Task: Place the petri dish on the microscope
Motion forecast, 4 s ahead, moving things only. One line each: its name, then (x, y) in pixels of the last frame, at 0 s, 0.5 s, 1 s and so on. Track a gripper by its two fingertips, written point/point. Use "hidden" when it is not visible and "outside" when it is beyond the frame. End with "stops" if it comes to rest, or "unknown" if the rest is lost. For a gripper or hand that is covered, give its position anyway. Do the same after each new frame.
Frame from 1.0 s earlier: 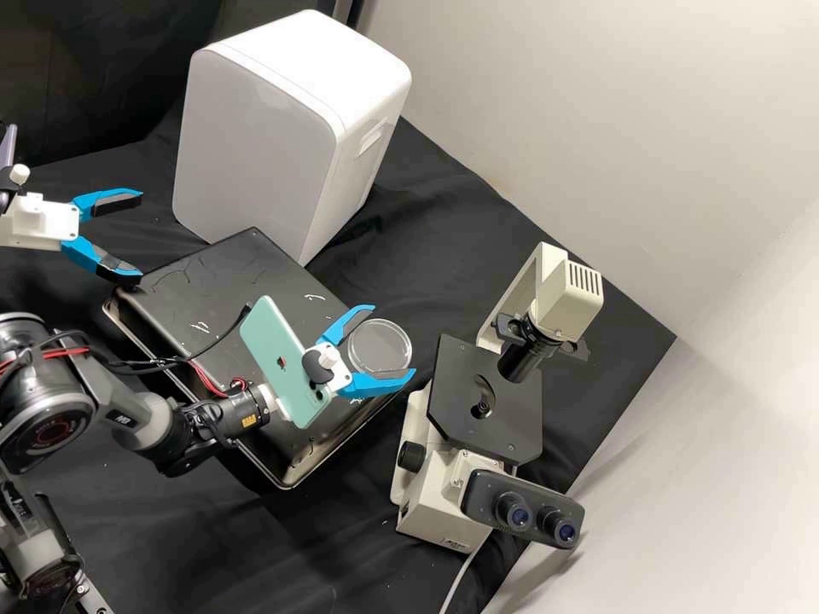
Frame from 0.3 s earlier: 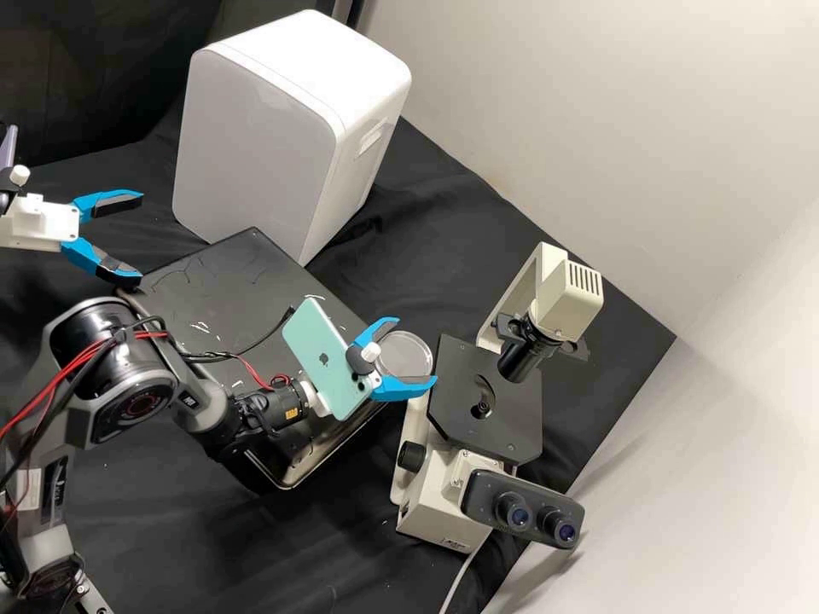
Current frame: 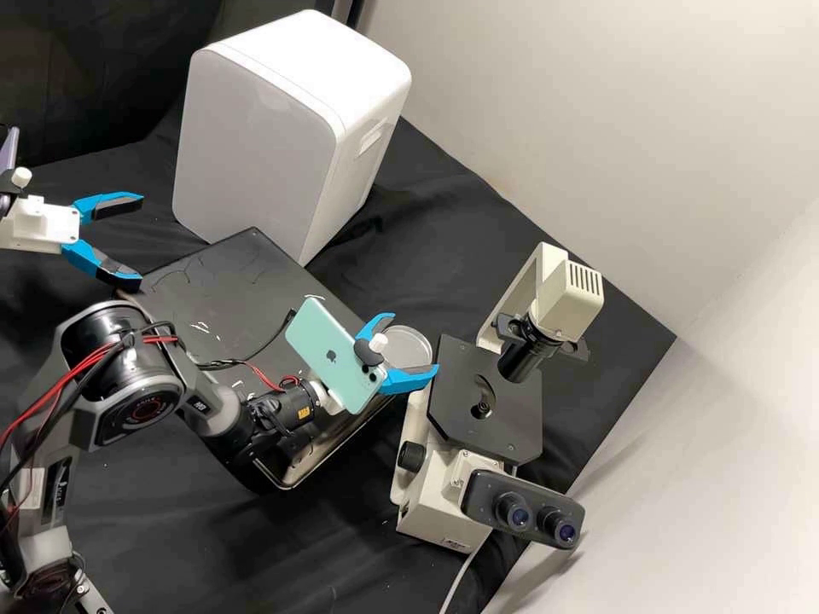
clear petri dish: (403, 354) (408, 356) (415, 356) (424, 378) (441, 383) (457, 387) (471, 390) stops
right gripper: (395, 316)/(439, 367) (402, 316)/(444, 370) (413, 315)/(450, 376) (424, 337)/(459, 399) (440, 342)/(475, 403) (457, 347)/(491, 407) (470, 351)/(504, 410) stops

